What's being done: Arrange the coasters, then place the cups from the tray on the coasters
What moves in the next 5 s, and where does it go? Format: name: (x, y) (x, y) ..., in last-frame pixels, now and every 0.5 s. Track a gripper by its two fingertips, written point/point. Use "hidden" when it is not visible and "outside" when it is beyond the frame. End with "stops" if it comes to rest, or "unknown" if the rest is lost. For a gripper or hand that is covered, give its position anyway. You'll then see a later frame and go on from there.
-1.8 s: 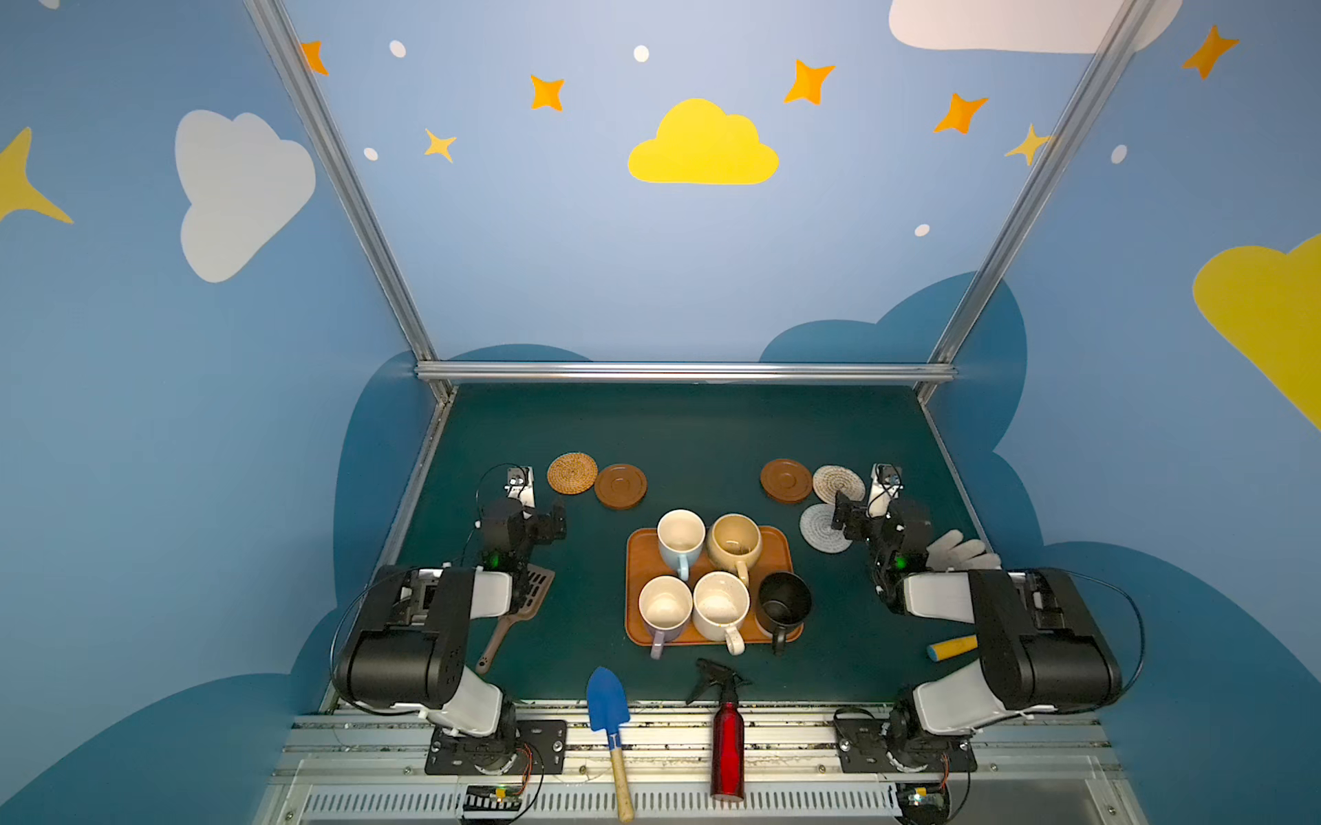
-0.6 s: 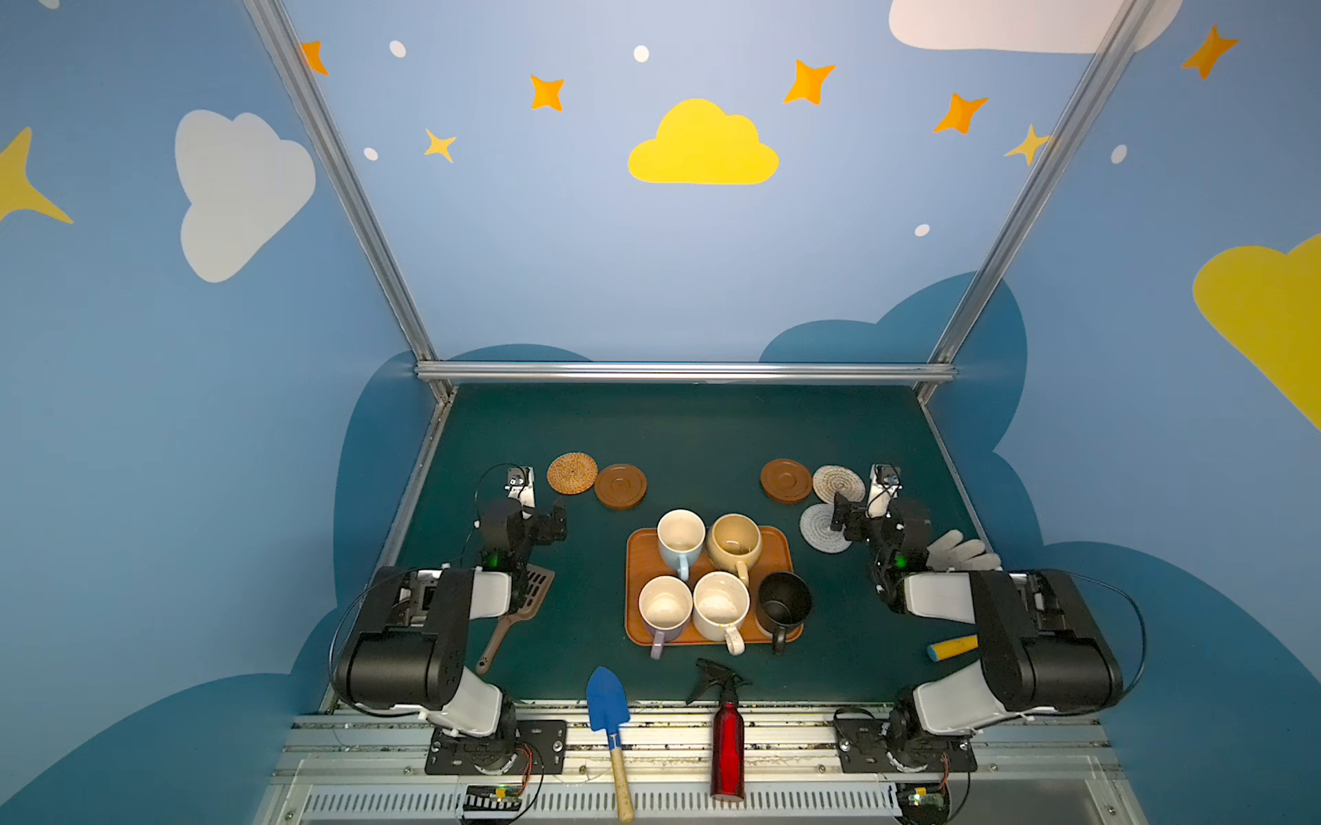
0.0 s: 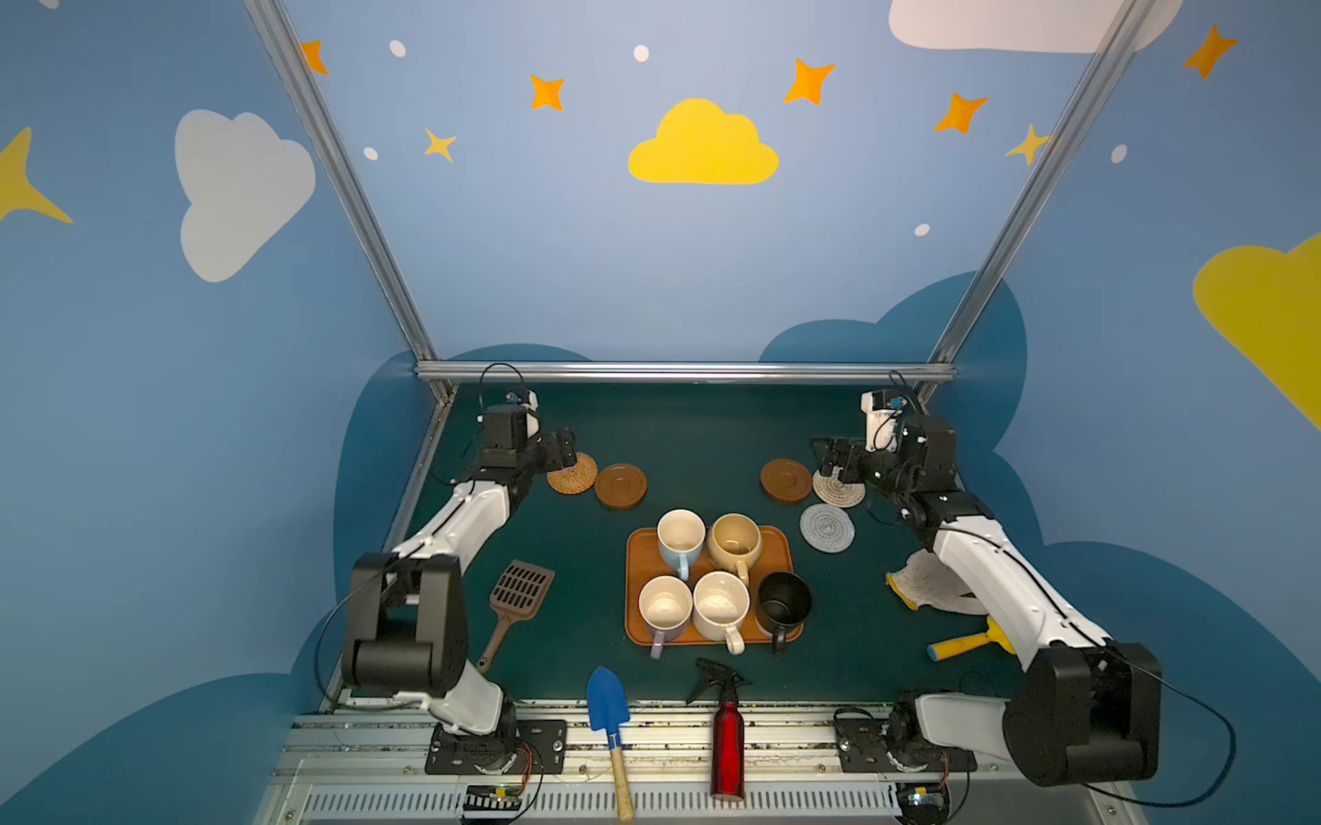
left gripper: (574, 462)/(570, 433) (580, 476)/(599, 462) (557, 495)/(584, 483) (554, 500)/(584, 486) (569, 487)/(598, 472) (594, 486)/(618, 479) (605, 489)/(627, 485) (611, 492)/(632, 489) (615, 495)/(635, 492) (632, 481)/(644, 465) (677, 463)/(683, 437)
right gripper: (815, 472)/(813, 441) (803, 483)/(801, 452) (778, 476)/(774, 448) (760, 484)/(756, 455) (757, 485)/(753, 456) (756, 485)/(753, 456) (755, 485)/(753, 456) (755, 485)/(753, 456) (754, 485)/(752, 456) (763, 479)/(764, 453) (783, 471)/(787, 445)

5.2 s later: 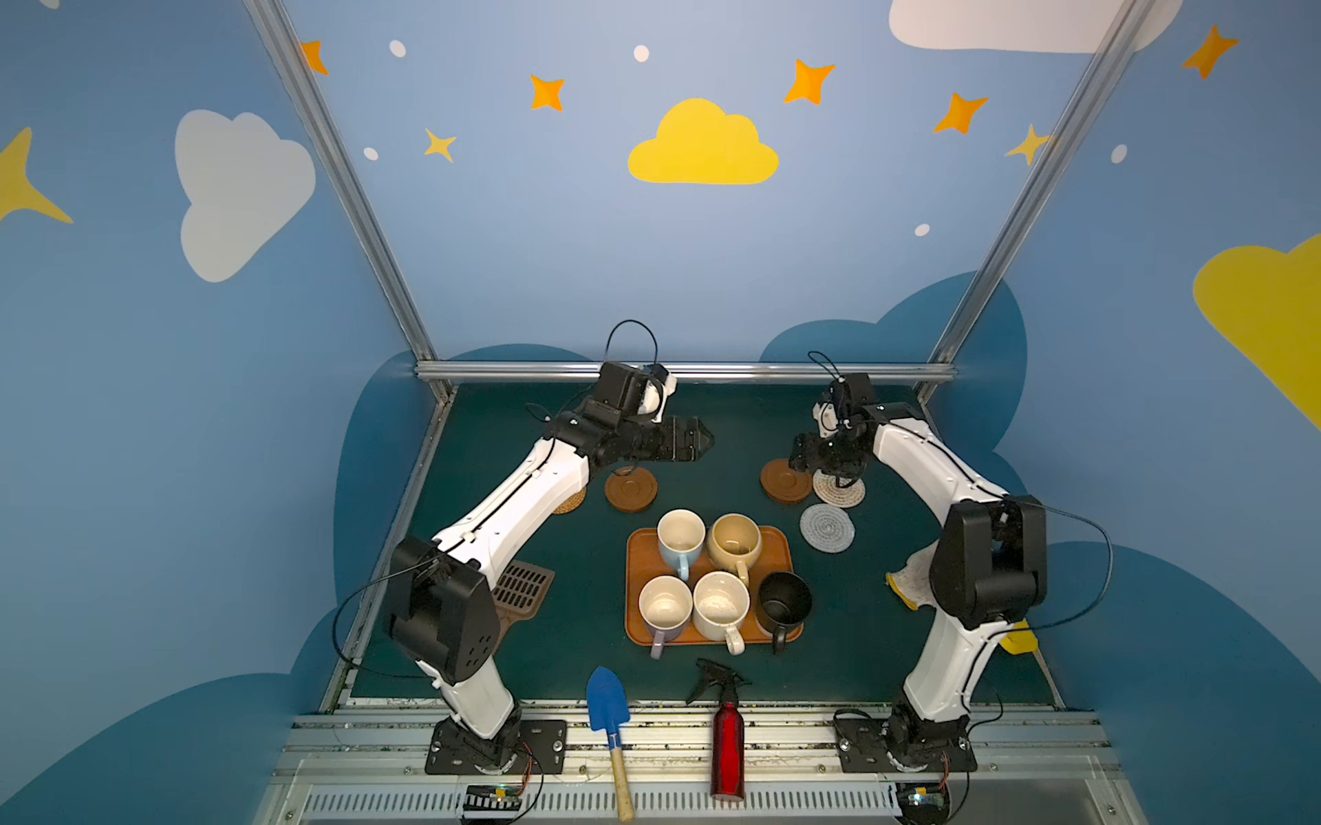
brown wooden coaster: (786, 481) (786, 481) (777, 481) (747, 484) (728, 485) stops
cream patterned coaster: (838, 487) (838, 487) (838, 487) (838, 487) (838, 487) (838, 487) (838, 487) (838, 487) (838, 487) (826, 486) (797, 484)
left gripper: (702, 456)/(706, 427) (712, 468)/(716, 439) (709, 478)/(712, 449) (695, 482)/(698, 453) (695, 481)/(696, 454) (694, 484)/(696, 457) (704, 477)/(706, 447) (723, 474)/(727, 444) (726, 481)/(732, 451) stops
right gripper: (793, 468)/(799, 441) (797, 476)/(793, 456) (795, 487)/(786, 473) (766, 489)/(755, 476) (747, 484)/(736, 471) (738, 479)/(729, 465) (777, 455)/(777, 433) (827, 460)/(832, 436) (834, 478)/(835, 460) (826, 481)/(817, 470) (797, 482)/(789, 471)

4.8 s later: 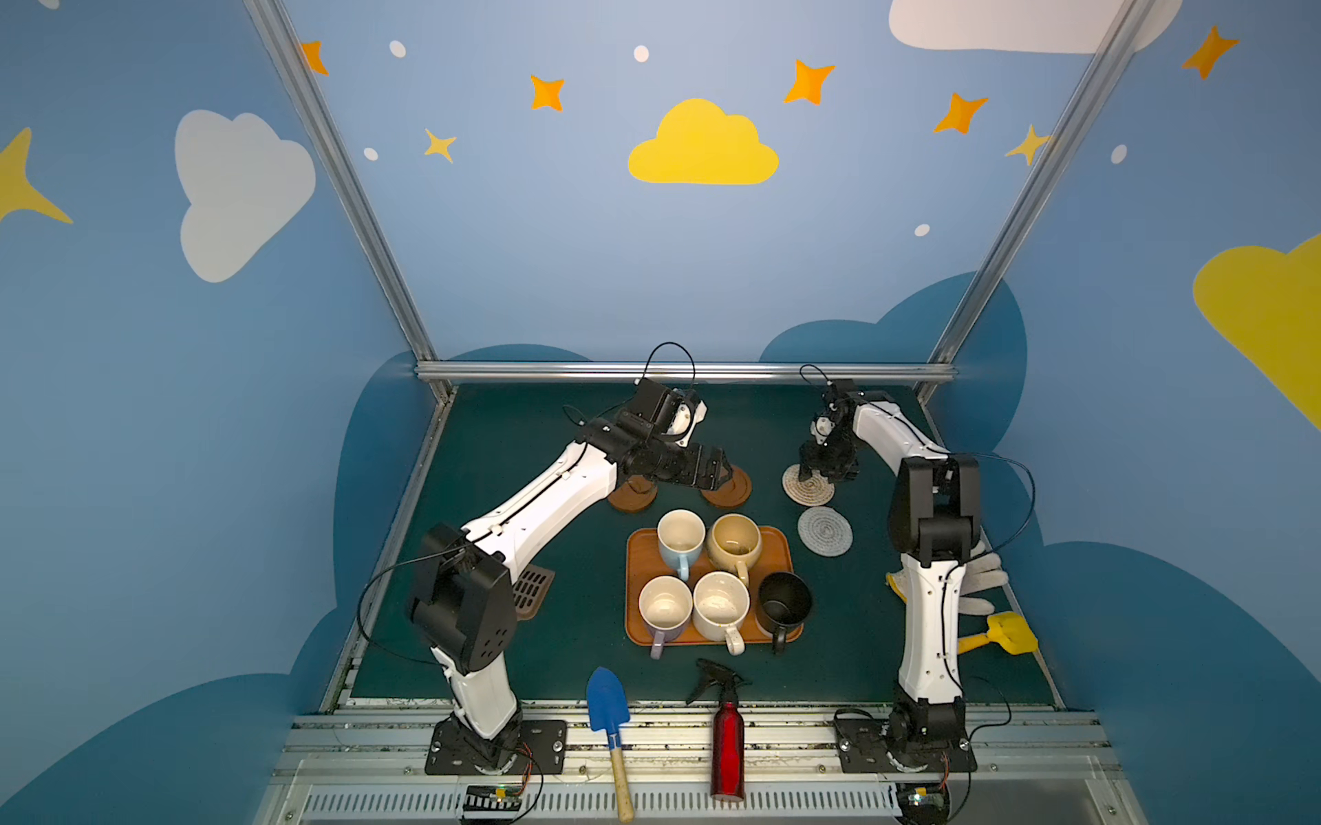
blue-grey coaster: (826, 530) (826, 530) (826, 530) (826, 530) (826, 530) (826, 530) (826, 530) (826, 530) (831, 531) (846, 507) (852, 491)
right gripper: (807, 483)/(799, 472) (782, 481)/(774, 470) (784, 481)/(776, 470) (784, 481)/(778, 468) (805, 490)/(802, 470) (826, 499)/(825, 472) (812, 536)/(812, 509) (810, 540)/(802, 523) (816, 539)/(806, 526) (831, 514)/(821, 503) (838, 497)/(828, 487)

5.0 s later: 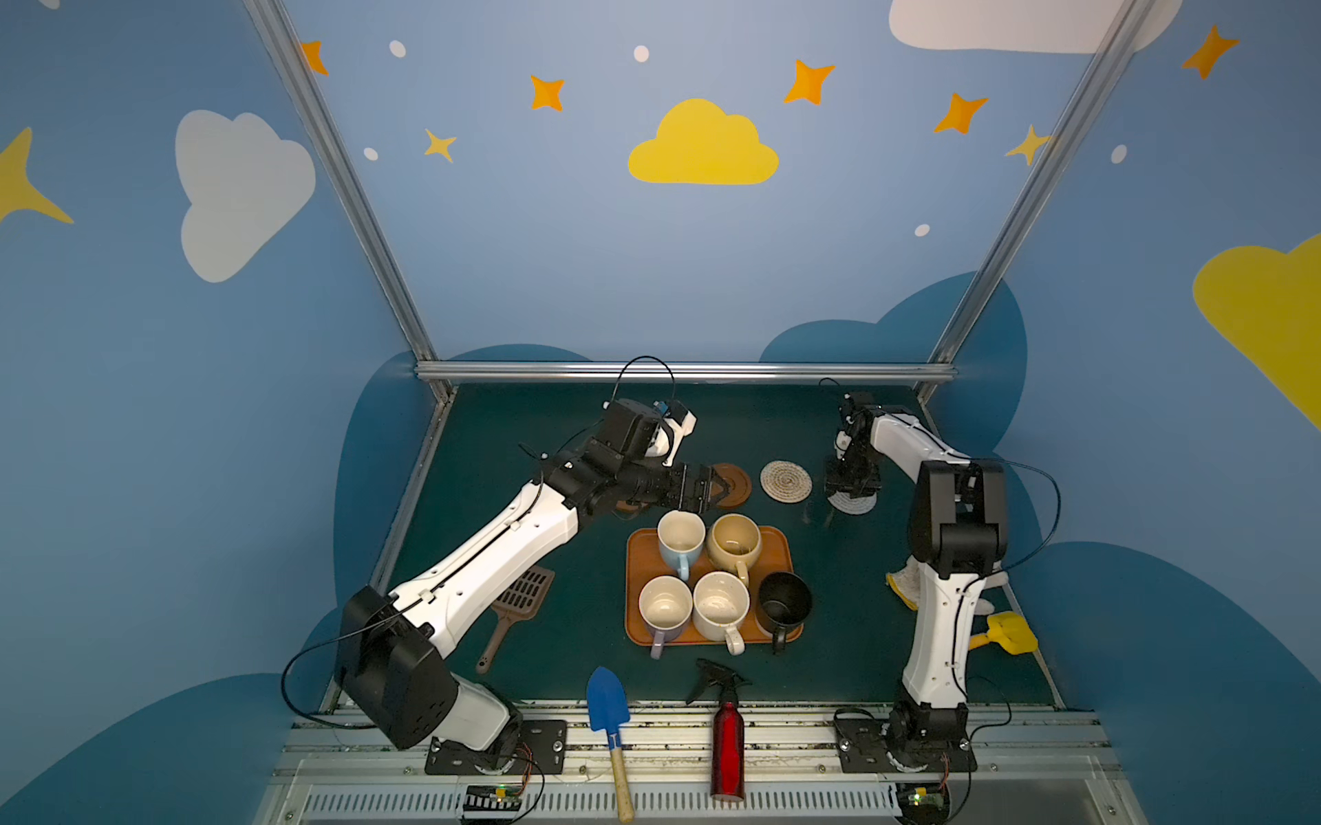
left gripper: (718, 507)/(720, 474) (715, 508)/(717, 474) (702, 511)/(704, 476) (688, 523)/(690, 486) (683, 558)/(686, 521) (685, 578)/(696, 552) (682, 577)/(698, 562) (679, 574)/(698, 567) (680, 573)/(695, 568) (680, 573)/(692, 569) (658, 552)/(670, 546)
right gripper: (838, 497)/(828, 487) (833, 492)/(823, 481) (827, 478)/(821, 459) (819, 467)/(818, 442) (801, 482)/(801, 455) (779, 527)/(778, 497) (770, 538)/(771, 508) (763, 540)/(765, 511) (762, 537)/(764, 508) (762, 534)/(764, 505) (747, 532)/(747, 503)

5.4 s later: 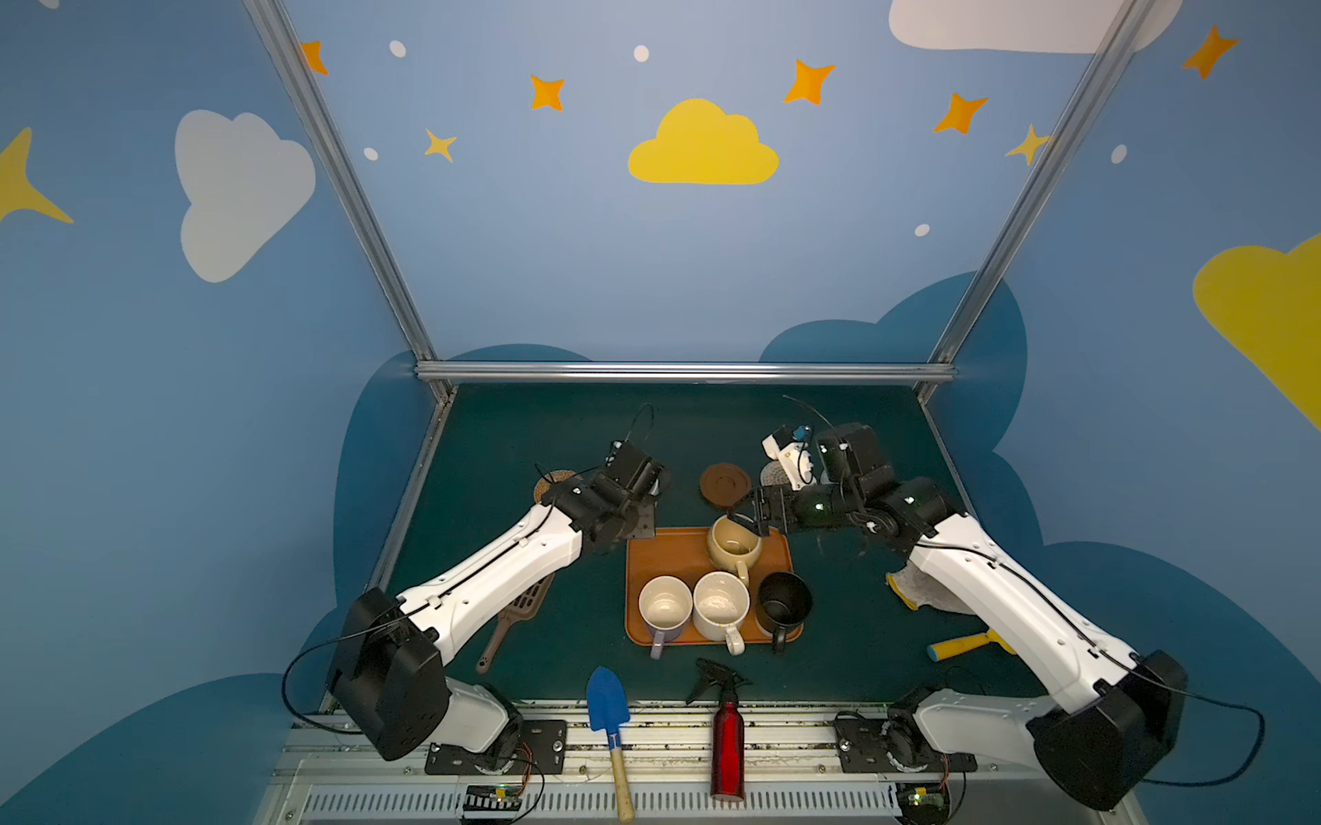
light blue mug: (638, 489) (586, 470) (561, 470) stops
left gripper: (640, 534)/(652, 526) (590, 509)/(604, 503) (560, 505)/(575, 497) (552, 509)/(568, 502) (551, 509)/(568, 503) (551, 509)/(568, 503) (555, 507)/(571, 493) (570, 504)/(579, 476) (597, 497)/(595, 459) (671, 535)/(673, 498) (698, 558)/(700, 524)
right gripper: (735, 530)/(733, 501) (679, 527)/(676, 498) (646, 526)/(642, 495) (643, 529)/(639, 498) (633, 527)/(629, 497) (623, 524)/(619, 495) (622, 524)/(618, 495) (627, 526)/(623, 495) (690, 538)/(684, 508) (748, 565)/(741, 538) (743, 577)/(733, 556)

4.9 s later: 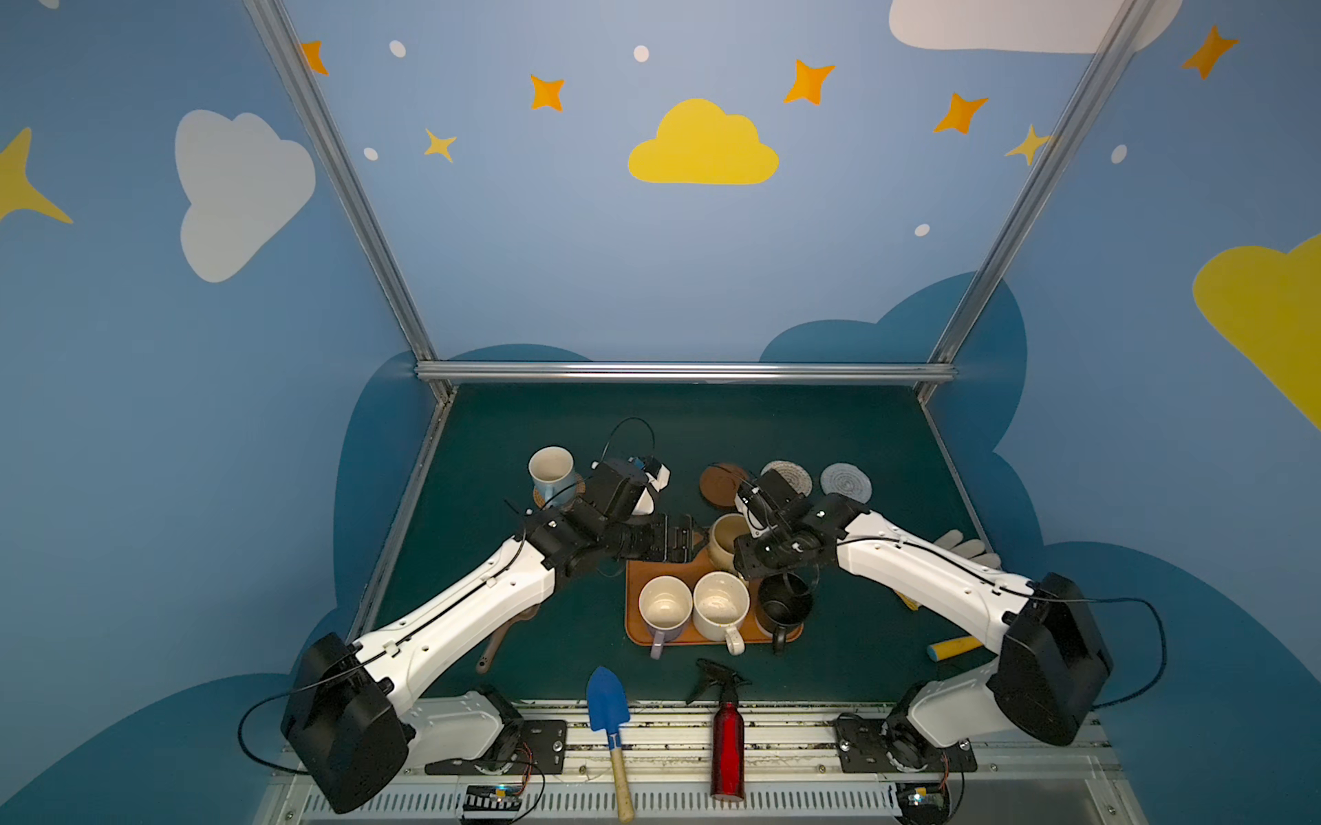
beige mug: (735, 544) (731, 539) (729, 536) (732, 538) (729, 542) (725, 539) (724, 538) (724, 538) (719, 529) (686, 495) (654, 462)
left gripper: (696, 559)/(698, 524) (703, 557)/(705, 524) (702, 563)/(704, 532) (698, 563)/(700, 530) (692, 550)/(694, 515) (691, 554)/(692, 521) (691, 555)/(691, 522) (690, 555)/(690, 520) (674, 544)/(671, 509) (649, 532)/(645, 500) (625, 520)/(621, 491)
right gripper: (743, 577)/(735, 555) (741, 577)/(729, 559) (739, 576)/(727, 559) (743, 575)/(730, 561) (745, 575)/(735, 563) (739, 575)/(727, 567) (737, 574)/(727, 567) (735, 575)/(725, 569) (733, 566)/(723, 560) (700, 531)/(688, 526) (667, 497)/(654, 493)

